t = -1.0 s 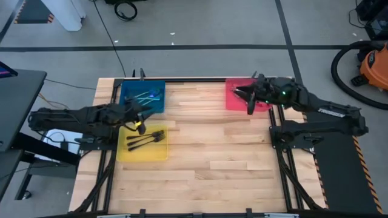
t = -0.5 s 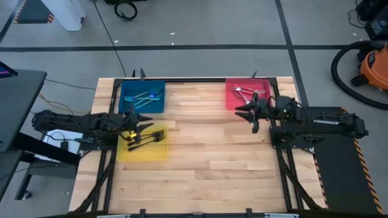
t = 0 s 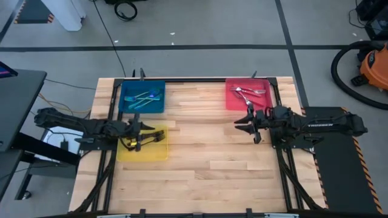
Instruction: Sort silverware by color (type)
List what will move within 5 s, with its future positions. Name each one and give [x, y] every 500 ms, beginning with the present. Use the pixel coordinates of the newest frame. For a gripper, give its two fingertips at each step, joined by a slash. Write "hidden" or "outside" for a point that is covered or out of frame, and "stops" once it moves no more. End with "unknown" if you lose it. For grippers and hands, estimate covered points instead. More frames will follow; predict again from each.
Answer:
robot's left gripper: [156, 129]/[156, 133] [156, 138]/[155, 142] [155, 140]/[154, 144] [155, 140]/[154, 144] [155, 140]/[154, 144] [155, 140]/[155, 144] [153, 134]/[152, 138] [151, 128]/[151, 132] [151, 128]/[151, 132] [151, 131]/[150, 135] [151, 131]/[150, 135]
robot's right gripper: [235, 126]/[234, 122] [237, 134]/[235, 130] [237, 137]/[235, 133] [234, 129]/[234, 125] [234, 129]/[234, 126] [236, 127]/[236, 123] [242, 122]/[241, 118] [246, 119]/[246, 115] stops

